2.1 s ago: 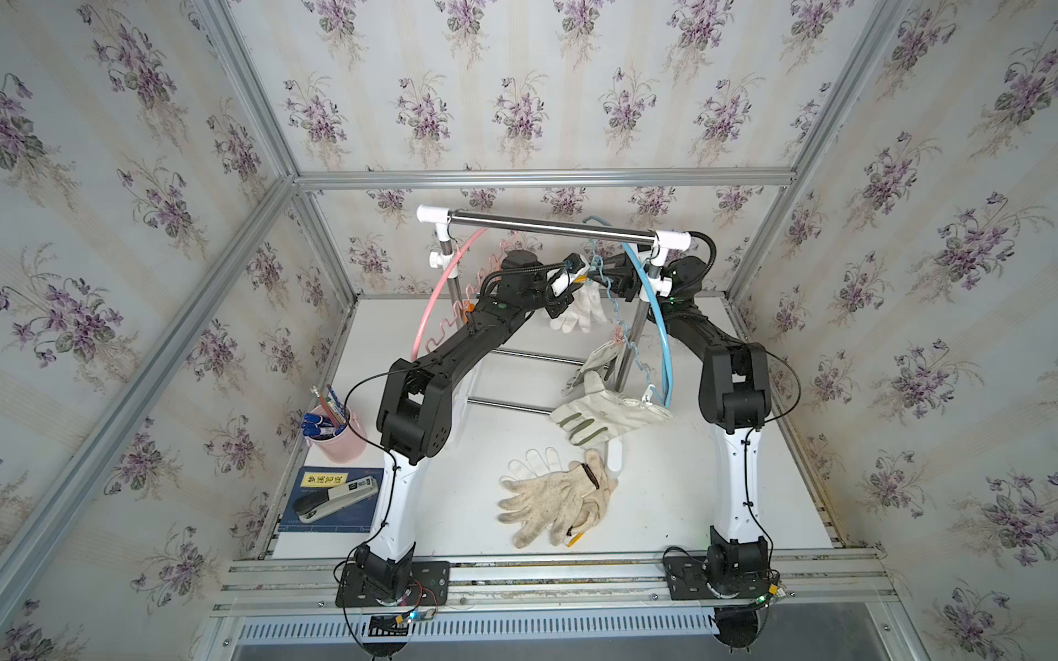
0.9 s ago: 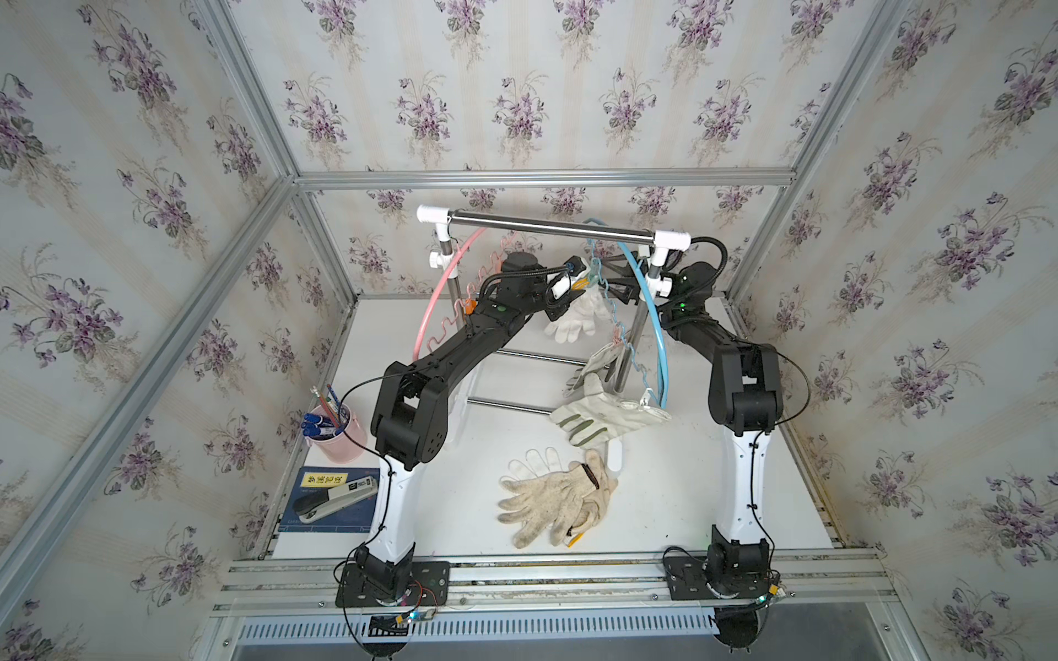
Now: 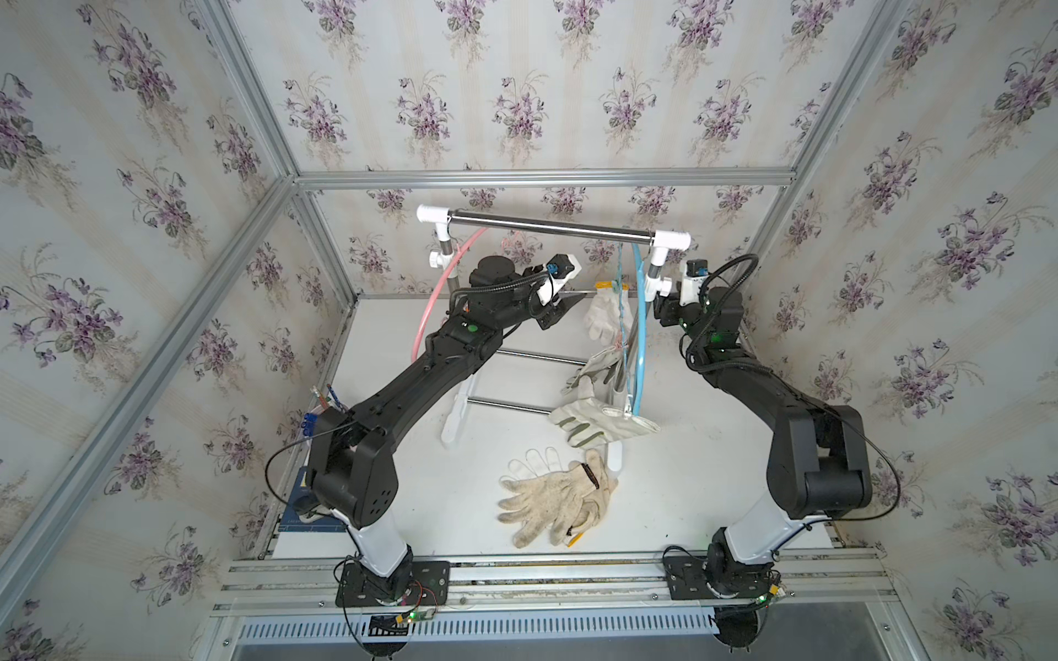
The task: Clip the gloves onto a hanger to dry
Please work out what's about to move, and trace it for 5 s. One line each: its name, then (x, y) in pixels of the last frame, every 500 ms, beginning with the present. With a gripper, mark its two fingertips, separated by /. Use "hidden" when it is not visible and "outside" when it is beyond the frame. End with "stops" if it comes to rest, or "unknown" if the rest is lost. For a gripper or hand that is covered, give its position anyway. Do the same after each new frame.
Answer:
pink clip hanger: (450, 289) (450, 289) (450, 289) (449, 291) (448, 292) (453, 295) (464, 298) (481, 301) (491, 298) (483, 301) (475, 299)
robot's left gripper: (570, 273)/(584, 294) (533, 261)/(568, 308) (483, 264)/(529, 297) (355, 258)/(411, 252) (362, 312)/(407, 296) (416, 342)/(456, 349) (441, 342)/(476, 351) (437, 335)/(469, 339) (459, 327)/(475, 328) (464, 330)/(477, 332) (448, 324)/(481, 329)
robot's right gripper: (652, 287)/(676, 284) (672, 280)/(692, 282) (678, 264)/(700, 267) (635, 300)/(651, 290) (574, 357)/(586, 343) (558, 373)/(570, 358) (556, 371)/(567, 356) (555, 371)/(566, 355) (553, 372)/(564, 357) (557, 375)/(569, 361) (562, 379)/(575, 363)

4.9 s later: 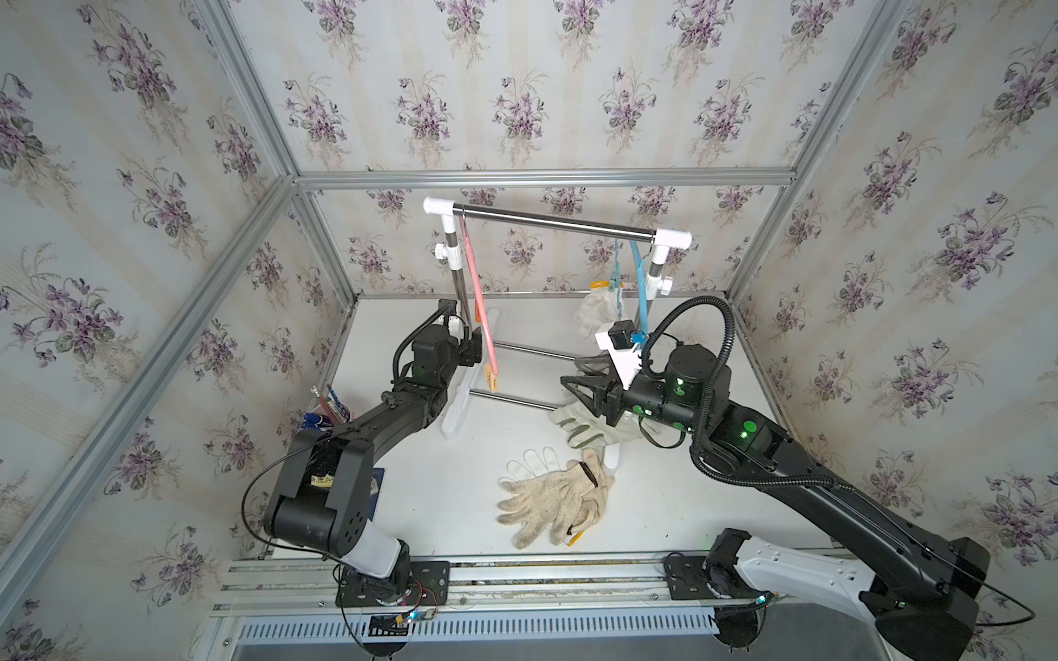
metal drying rack: (555, 324) (555, 318) (556, 317) (561, 323) (578, 334) (587, 341) stops
pink clip hanger: (476, 301) (472, 291) (470, 286) (473, 294) (498, 312) (515, 320) (521, 315) (524, 314) (521, 317) stops
blue clip hanger: (635, 319) (633, 316) (634, 316) (640, 317) (658, 318) (669, 319) (667, 319) (665, 319) stops
white glove with yellow cuff: (598, 312) (603, 310) (604, 308) (617, 311) (646, 313) (660, 314) (651, 314) stops
grey-white work glove: (600, 370) (600, 367) (599, 366) (605, 367) (623, 367) stops
robot's left gripper: (446, 326)/(479, 330) (456, 314)/(487, 318) (470, 316)/(481, 317) (471, 327)/(481, 328) (483, 344)/(493, 345) (489, 353)/(500, 353) (445, 339)/(491, 339) (411, 372)/(462, 377) (431, 388)/(478, 396) (432, 396)/(478, 402) (439, 403)/(483, 409)
robot's right gripper: (562, 379)/(574, 363) (558, 379)/(572, 362) (556, 376)/(569, 359) (558, 377)/(572, 360) (569, 364)/(587, 351) (575, 365)/(594, 351) (578, 362)/(599, 347) (589, 375)/(605, 362) (534, 455)/(542, 433) (563, 504)/(572, 489) (574, 495)/(585, 486)

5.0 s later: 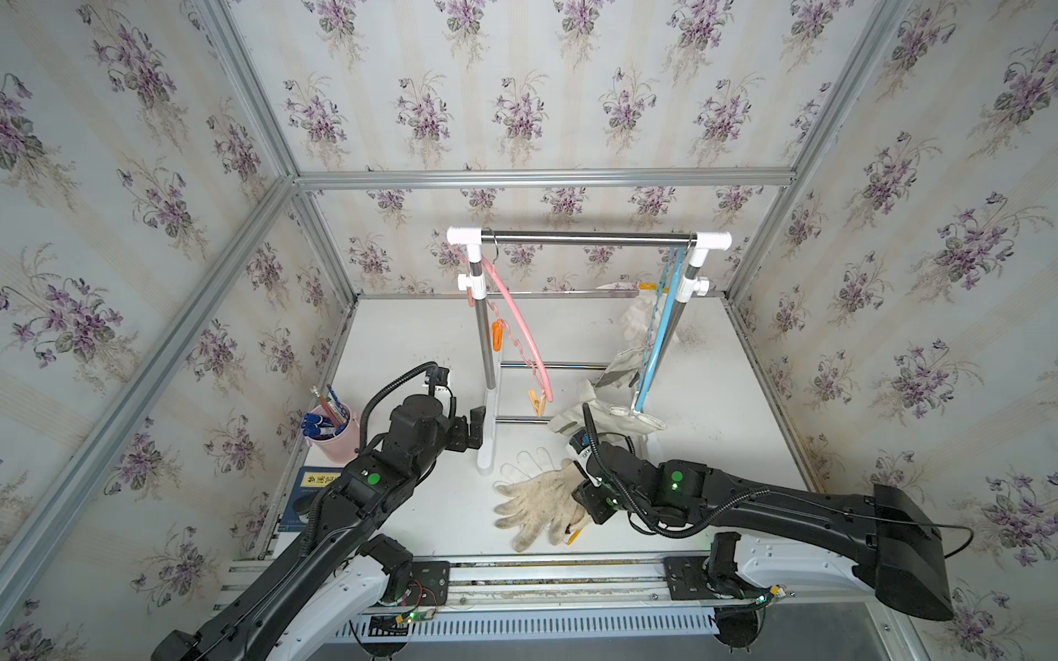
pink clip hanger: (516, 321) (512, 322) (510, 324) (505, 325) (502, 326) (498, 325) (496, 323) (493, 321) (490, 318) (487, 315) (483, 312)
beige glove with dark cuff: (544, 501) (544, 501) (538, 502) (535, 502) (533, 501) (534, 491) (540, 469) (542, 460) (537, 461) stops
robot's left gripper: (439, 403)/(483, 409) (443, 406)/(487, 412) (446, 406)/(489, 412) (446, 407)/(490, 412) (444, 406)/(488, 411) (441, 405)/(485, 410) (431, 397)/(477, 414) (462, 413)/(489, 467) (516, 402)/(527, 448) (539, 422)/(542, 457) (544, 429)/(546, 446)
robot's right gripper: (574, 495)/(585, 486) (580, 495)/(594, 489) (574, 490)/(589, 484) (569, 485)/(583, 479) (566, 482)/(578, 477) (564, 462)/(565, 461) (562, 434)/(563, 433) (569, 431)/(569, 429) (567, 442)/(567, 440) (563, 438)/(563, 436) (561, 434)/(561, 432)

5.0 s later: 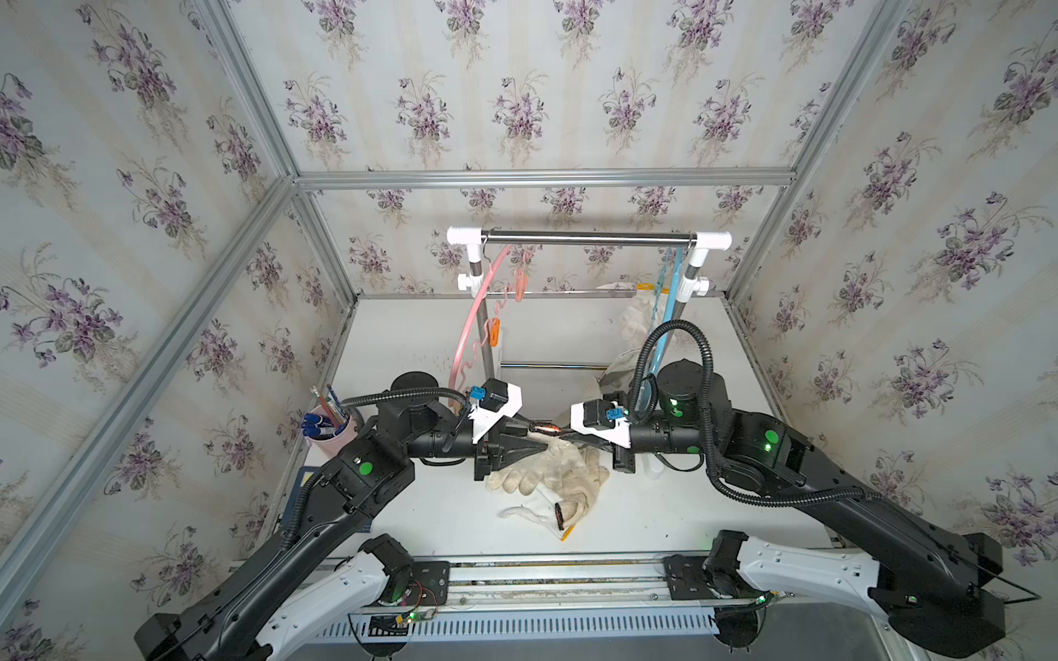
beige glove with dark cuff: (529, 463) (527, 458) (440, 461) (417, 462) (434, 468) (440, 468) (431, 476) stops
robot's left gripper: (544, 429)/(546, 446) (536, 429)/(536, 432) (436, 424)/(438, 428) (408, 415)/(411, 418) (464, 440)/(465, 443) (452, 434)/(453, 436) (433, 438)/(435, 439) (423, 431)/(425, 431) stops
robot's right gripper: (561, 434)/(561, 432) (559, 428)/(564, 402) (546, 387)/(562, 361) (510, 379)/(526, 358) (500, 378)/(516, 359) (501, 373)/(519, 357) (479, 385)/(496, 370) (446, 408)/(464, 388) (436, 405)/(455, 385) (429, 397)/(447, 379) (426, 396)/(441, 380)

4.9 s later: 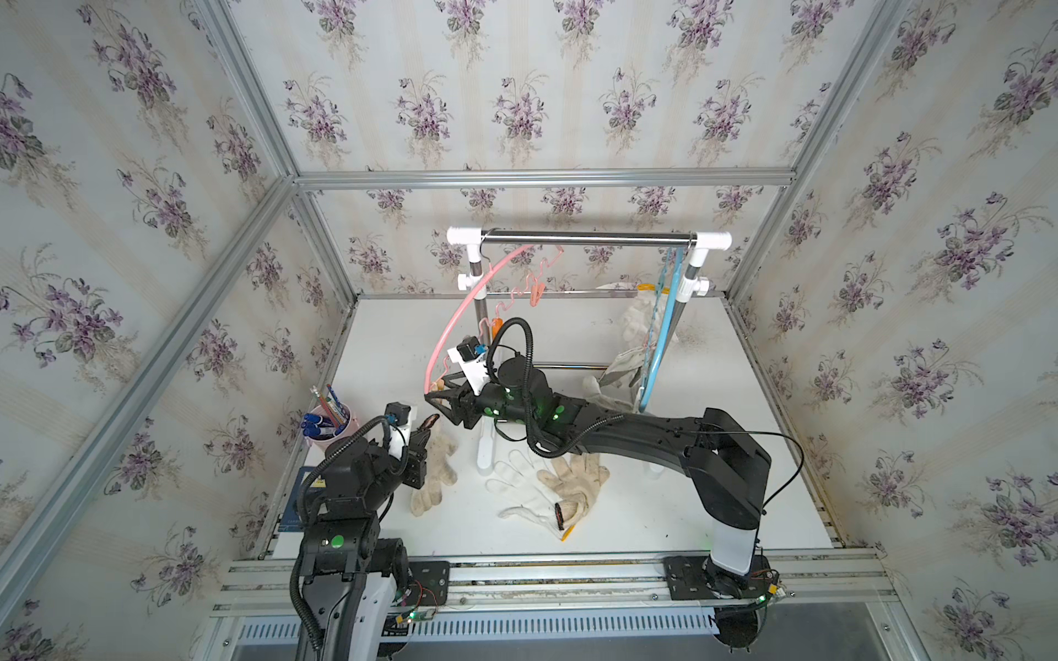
beige glove with dark cuff: (430, 468) (431, 468) (431, 468) (431, 468) (438, 464) (450, 461) (456, 454) (458, 449) stops
robot's left gripper: (427, 432)/(430, 432) (428, 432)/(430, 433) (429, 432)/(431, 433) (429, 432)/(431, 433) (436, 431)/(438, 432) (452, 435)/(453, 437) (462, 430)/(463, 432) (462, 423)/(463, 425) (461, 421)/(463, 423) stops
robot's right gripper: (426, 396)/(441, 381) (425, 401)/(441, 382) (425, 399)/(439, 382) (427, 396)/(436, 384) (432, 391)/(438, 383) (452, 390)/(456, 383) (453, 397)/(456, 391) stops

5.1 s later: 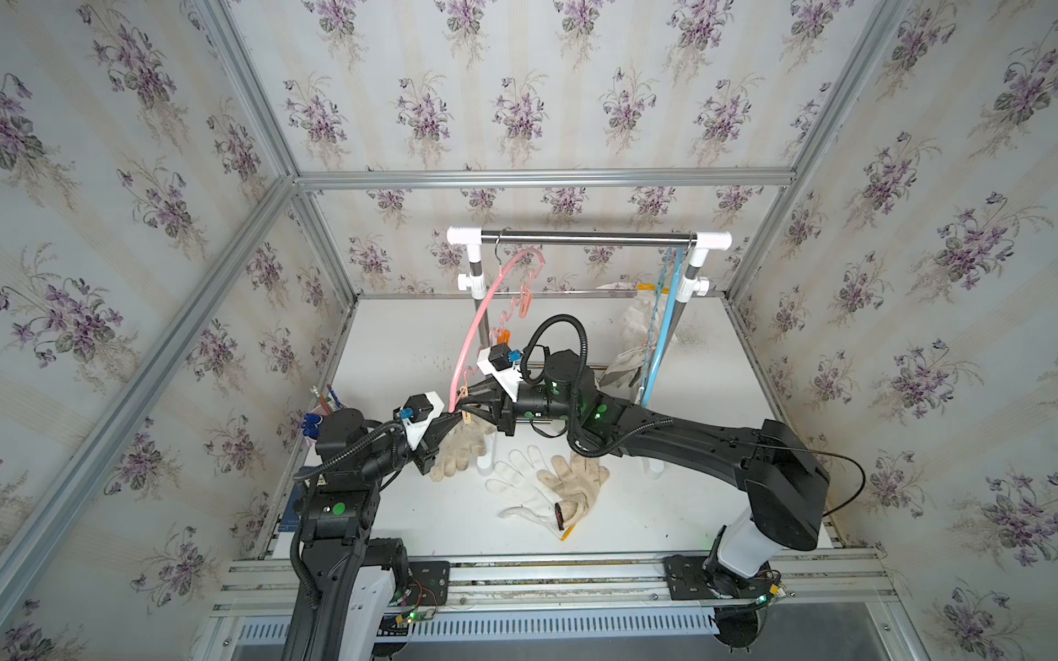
beige glove with dark cuff: (456, 443) (461, 443) (472, 443) (479, 440) stops
beige glove with dark cuff: (575, 487) (575, 487) (575, 487) (575, 487) (575, 487) (575, 487) (575, 487) (575, 487) (574, 483) (574, 457) (558, 422)
robot's left gripper: (460, 413)/(462, 416) (461, 414)/(462, 416) (451, 412)/(461, 424) (441, 415)/(455, 429) (414, 414)/(433, 425) (414, 421)/(428, 426) (443, 439)/(453, 447) (441, 432)/(459, 448) (429, 424)/(459, 446) (430, 409)/(460, 434) (468, 369)/(489, 406)
robot's right gripper: (456, 402)/(458, 396) (454, 408)/(459, 389) (459, 408)/(470, 382) (478, 402)/(495, 377) (497, 405)/(515, 380) (536, 451)/(550, 428) (561, 512)/(565, 484) (568, 531)/(565, 503) (562, 514)/(561, 507) (555, 446)/(555, 444) (538, 389)/(538, 386)

